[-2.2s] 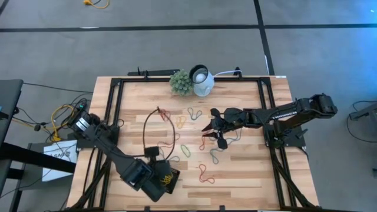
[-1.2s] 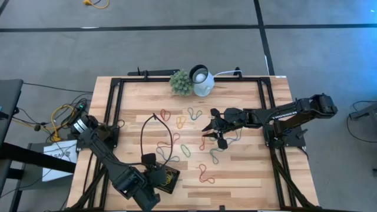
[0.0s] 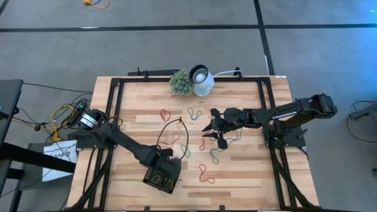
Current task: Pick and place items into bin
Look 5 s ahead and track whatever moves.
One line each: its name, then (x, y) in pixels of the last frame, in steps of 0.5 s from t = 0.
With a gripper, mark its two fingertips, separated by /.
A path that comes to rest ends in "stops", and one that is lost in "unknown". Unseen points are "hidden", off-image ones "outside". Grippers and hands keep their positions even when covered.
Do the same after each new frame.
yellow rubber band: (181, 122) (181, 122) (181, 122) (181, 122) (181, 122) (181, 122) (180, 122) (179, 122) (180, 128) (182, 139) (182, 140)
robot's left gripper: (172, 174)/(172, 174) (172, 173)/(172, 177) (160, 161)/(160, 165) (159, 139)/(160, 143) (159, 135)/(159, 139) (159, 135)/(159, 138) (159, 135)/(159, 139) (158, 138)/(158, 142) (163, 135)/(165, 138) (181, 141)/(182, 145) (183, 134)/(185, 138)
robot's right gripper: (203, 135)/(202, 131) (203, 135)/(202, 131) (197, 133)/(197, 129) (186, 126)/(186, 122) (181, 127)/(181, 124) (181, 129)/(180, 126) (182, 126)/(181, 125) (180, 127)/(180, 127) (184, 131)/(184, 131) (186, 141)/(186, 141) (185, 139)/(185, 139)

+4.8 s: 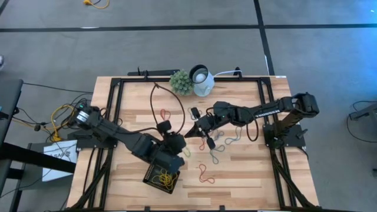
yellow rubber band: (182, 140) (182, 140) (183, 141) (184, 142) (184, 143) hidden (167, 172) (163, 178) (167, 177) hidden hidden
robot's left gripper: (183, 136)/(184, 140) (183, 136)/(184, 140) (182, 135)/(184, 138) (182, 136)/(184, 139) (183, 137)/(184, 139) (183, 138)/(183, 138) (166, 162)/(166, 162) (158, 176)/(158, 176) (164, 176)/(164, 176) (168, 181)/(168, 181) (170, 175)/(170, 177)
robot's right gripper: (185, 139)/(185, 139) (185, 139)/(185, 139) (186, 140)/(186, 140) (187, 142)/(187, 142) (186, 141)/(186, 141) (187, 140)/(185, 138) (191, 144)/(190, 141) stops

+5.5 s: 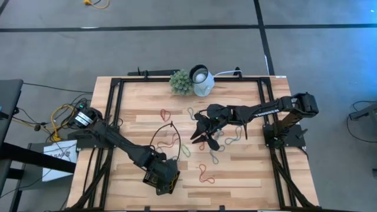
robot's left gripper: (169, 177)/(169, 183) (168, 157)/(169, 162) (171, 119)/(172, 123) (164, 114)/(165, 117) (164, 114)/(165, 117) (165, 114)/(167, 116) (164, 113)/(166, 115) (164, 113)/(166, 115) (163, 117)/(165, 119) (167, 124)/(167, 124) (167, 149)/(167, 149)
robot's right gripper: (193, 144)/(191, 141) (198, 133)/(196, 130) (215, 117)/(214, 114) (217, 126)/(216, 123) (210, 129)/(210, 126) (209, 130)/(209, 127) (209, 130)/(209, 127) (208, 130)/(208, 128) (208, 134)/(208, 132) stops

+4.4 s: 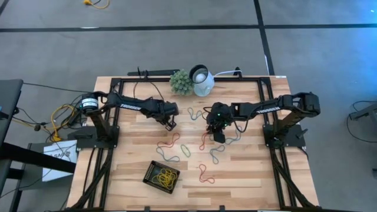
red rubber band: (205, 138) (205, 138) (205, 138) (205, 138) (205, 138) (205, 138) (205, 138) (205, 138) (205, 138) (204, 138) (195, 139)
robot's left gripper: (166, 120)/(166, 120) (169, 142)/(169, 142) (158, 169)/(158, 169) (152, 177)/(152, 177) (149, 182)/(149, 182) (154, 167)/(154, 167) (160, 168)/(161, 169) (159, 169)/(160, 174) (171, 154)/(173, 158) (175, 142)/(177, 146) (177, 138)/(179, 142)
robot's right gripper: (207, 134)/(207, 131) (206, 134)/(206, 131) (204, 133)/(204, 130) (204, 133)/(204, 130) (203, 133)/(203, 130) (199, 135)/(199, 132) (190, 136)/(189, 133) (189, 134)/(189, 132) (205, 135)/(204, 132) (205, 135)/(204, 133) (198, 138)/(198, 138)

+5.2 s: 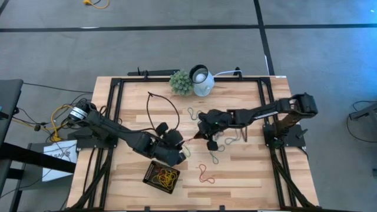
red rubber band: (191, 139) (190, 143) (187, 140) (187, 139) hidden (161, 168) (162, 170) hidden hidden (158, 171) (158, 171)
robot's left gripper: (182, 137)/(185, 141) (190, 139)/(192, 144) (188, 137)/(190, 141) (187, 138)/(187, 139) (178, 146)/(178, 146) (161, 176)/(161, 176) (154, 169)/(154, 169) (162, 171)/(163, 173) (163, 171)/(164, 174) (173, 139)/(174, 141) (174, 138)/(176, 140)
robot's right gripper: (194, 138)/(194, 138) (192, 143)/(192, 142) (189, 140)/(189, 140) (187, 139)/(187, 139) (195, 143)/(194, 141) (201, 145)/(200, 143) (200, 145)/(200, 143) (200, 145)/(199, 143) (198, 145)/(198, 142) (195, 145)/(195, 143) (194, 146)/(194, 143)

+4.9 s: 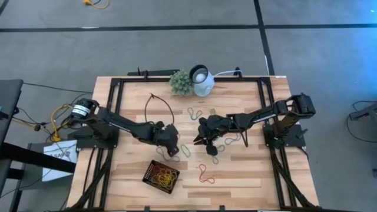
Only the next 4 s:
red rubber band: (170, 141) (170, 141) (170, 141) (171, 141) hidden hidden (157, 168) (163, 171) hidden
robot's left gripper: (174, 138)/(175, 140) (172, 136)/(174, 140) (171, 137)/(174, 142) (171, 138)/(173, 140) (178, 142)/(178, 142) (167, 149)/(167, 149) (156, 162)/(156, 162) (158, 175)/(158, 175) (157, 172)/(157, 172)
robot's right gripper: (195, 146)/(194, 143) (193, 145)/(192, 143) (193, 145)/(192, 143) (193, 145)/(192, 143) (193, 145)/(192, 143) (188, 143)/(187, 141) (189, 140)/(188, 138) stops

